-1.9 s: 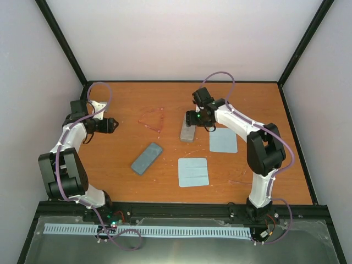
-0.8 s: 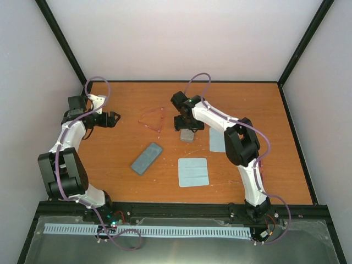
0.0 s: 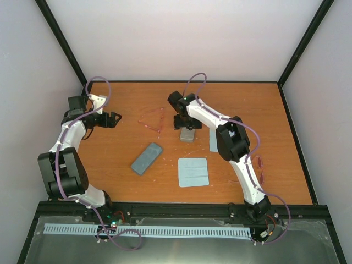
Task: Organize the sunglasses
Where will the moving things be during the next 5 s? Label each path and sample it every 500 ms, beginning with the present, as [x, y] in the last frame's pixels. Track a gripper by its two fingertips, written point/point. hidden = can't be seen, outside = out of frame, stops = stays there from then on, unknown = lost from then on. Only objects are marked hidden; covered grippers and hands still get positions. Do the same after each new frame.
grey glasses case with green lining: [189, 128] [190, 128] [189, 129] [187, 130] [185, 131] [176, 131] [172, 133] [173, 135] [175, 136] [188, 143] [184, 147]
left gripper: [122, 116]/[122, 118] [123, 117]/[122, 119] [130, 119]/[129, 121] [137, 120]/[137, 122] [145, 122]/[144, 125] [155, 127]/[154, 129] [162, 130]/[162, 132] [166, 130]/[165, 133] [169, 131]/[168, 133] [169, 135]/[168, 137] [167, 131]/[166, 133]
right gripper: [177, 127]/[196, 128] [181, 127]/[197, 128] [181, 128]/[196, 129] [180, 129]/[195, 130] [179, 130]/[192, 132] [173, 132]/[181, 134] [169, 133]/[174, 136] [171, 135]/[175, 138] [172, 136]/[176, 139] [168, 122]/[168, 124] [176, 135]/[179, 140]

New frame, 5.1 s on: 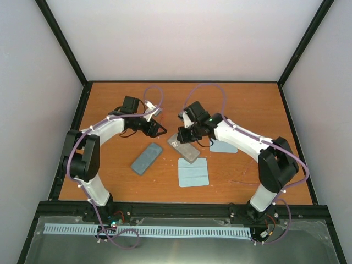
grey glasses case with green lining: [184, 148] [183, 143] [182, 139] [182, 134] [181, 134] [181, 134] [181, 134] [181, 134] [180, 134] [172, 133] [169, 135]
left gripper: [167, 130]/[166, 133] [164, 129]/[164, 131] [162, 128]/[161, 130] [160, 126]/[159, 128] [159, 125]/[158, 128] [157, 124]/[156, 126] [155, 124]/[154, 127] [153, 125]/[152, 127] [155, 126]/[154, 128] [162, 128]/[161, 130] [165, 127]/[164, 130]
right gripper: [178, 137]/[180, 142] [180, 134]/[183, 139] [182, 131]/[186, 135] [184, 128]/[189, 132] [177, 125]/[192, 127] [171, 124]/[191, 128] [171, 126]/[190, 130] [172, 128]/[189, 131] [171, 130]/[185, 133] [166, 131]/[170, 135] [163, 134]/[167, 137]

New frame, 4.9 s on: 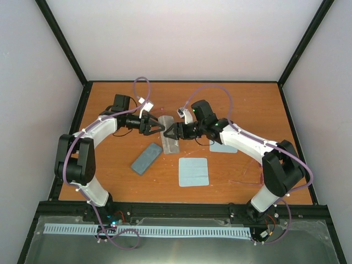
left gripper: [165, 127]/[164, 130] [165, 127]/[164, 130] [164, 128]/[164, 130] [163, 128]/[162, 131] [162, 131]/[162, 133] [162, 132]/[161, 135] [162, 122]/[162, 125] [162, 118]/[161, 120] [162, 121]/[160, 123] stops
right gripper: [163, 134]/[167, 137] [163, 134]/[167, 137] [163, 134]/[167, 137] [162, 133]/[166, 136] [162, 131]/[166, 134] [167, 127]/[171, 131] [167, 129]/[171, 132] [165, 130]/[169, 132] [164, 130]/[167, 132] stops

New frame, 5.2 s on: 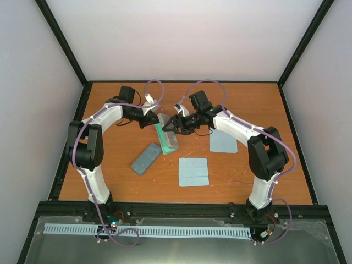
grey glasses case with green lining: [167, 134] [173, 135] [189, 125] [190, 121] stops
left gripper: [159, 121]/[158, 123] [165, 126]/[164, 128] [177, 122]/[176, 125] [177, 120]/[176, 123] [175, 119]/[174, 122] [174, 119]/[173, 122] [173, 124]/[171, 127] [173, 129]/[170, 132] [172, 134]/[169, 137] [172, 138]/[168, 142] [174, 142]/[171, 145]
right gripper: [162, 128]/[166, 131] [174, 123]/[177, 126] [205, 106]/[206, 109] [209, 119]/[211, 122] [209, 123]/[211, 126] [208, 125]/[210, 128] [207, 134]/[209, 138] [206, 143]/[208, 149] [205, 152]/[207, 159] [204, 159]/[207, 167] [203, 159]/[206, 166]

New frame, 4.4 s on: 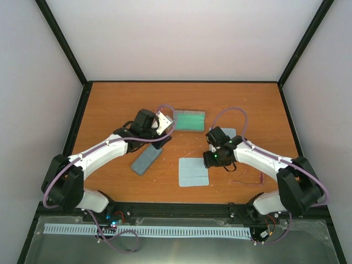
left gripper: [172, 137]/[168, 141] [174, 141]/[170, 144] [176, 144]/[172, 148] [178, 148]/[174, 152] [180, 151]/[176, 155] [182, 155]/[179, 159] [184, 158]/[180, 161] [184, 159]/[182, 162] [185, 159]/[182, 161] [185, 156]/[183, 158] [185, 156]/[183, 158]
right gripper: [204, 159]/[207, 167] [203, 159]/[206, 166] [203, 160]/[206, 166] [202, 160]/[205, 165] [201, 160]/[205, 165] [200, 160]/[204, 165] [201, 161]/[204, 165] [201, 162]/[205, 166] [201, 161]/[205, 163] [203, 157]/[206, 160] [203, 157]/[206, 160]

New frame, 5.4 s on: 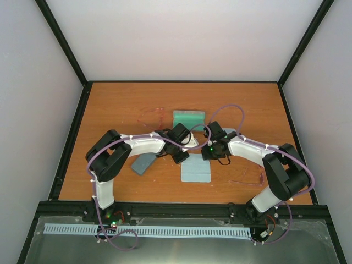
light blue cleaning cloth: [196, 168] [194, 163] [191, 159] [190, 156] [190, 158] [190, 160] [189, 162] stops
left gripper: [186, 156]/[184, 158] [184, 151]/[182, 154] [184, 146]/[181, 149] [183, 147]/[180, 149] [179, 153]/[177, 156] [179, 159]/[176, 161] [178, 164]/[176, 167] [178, 165]/[174, 169] [177, 156]/[174, 160] [178, 158]/[175, 161] [178, 160]/[175, 162]
right gripper: [203, 157]/[206, 160] [203, 153]/[206, 155] [202, 149]/[204, 151] [200, 146]/[202, 149] [200, 152]/[202, 156] [199, 157]/[202, 160] [199, 162]/[201, 165] [198, 160]/[201, 164] [198, 157]/[202, 162] stops

